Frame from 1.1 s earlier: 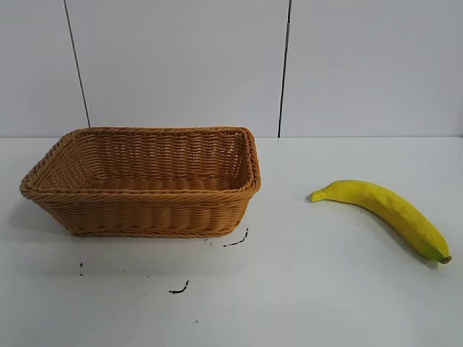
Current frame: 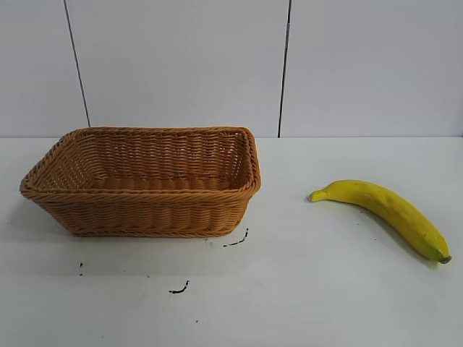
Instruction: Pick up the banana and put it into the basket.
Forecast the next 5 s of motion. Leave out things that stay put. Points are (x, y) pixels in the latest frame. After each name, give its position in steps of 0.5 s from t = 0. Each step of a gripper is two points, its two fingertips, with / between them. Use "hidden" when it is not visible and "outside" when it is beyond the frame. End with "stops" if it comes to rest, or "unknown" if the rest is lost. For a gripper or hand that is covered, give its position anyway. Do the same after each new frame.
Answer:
yellow banana: (391, 212) (391, 212) (391, 212) (391, 212) (391, 212) (390, 212) (386, 213) (396, 144) (368, 68) (213, 64) (131, 109)
black robot gripper: outside outside (448, 115)/(462, 105) (406, 164)/(462, 151) (381, 190)/(436, 173) (359, 230)/(413, 212) (376, 224)/(402, 210) (387, 157)/(418, 144) (359, 84)/(393, 70) (209, 81)/(237, 67) (130, 127)/(153, 114)

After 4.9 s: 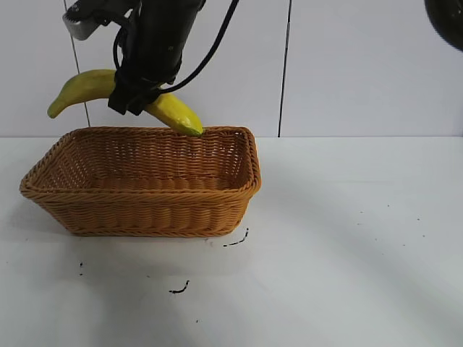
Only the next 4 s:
yellow banana: (127, 96) (143, 149) (153, 174) stops
black robot gripper: (127, 114)/(150, 100) (138, 167)/(159, 153) (140, 175)/(159, 162) (147, 110)/(205, 94) (255, 90)/(313, 95) (339, 91)/(399, 97) (391, 113)/(442, 117) (459, 160)/(462, 163) outside

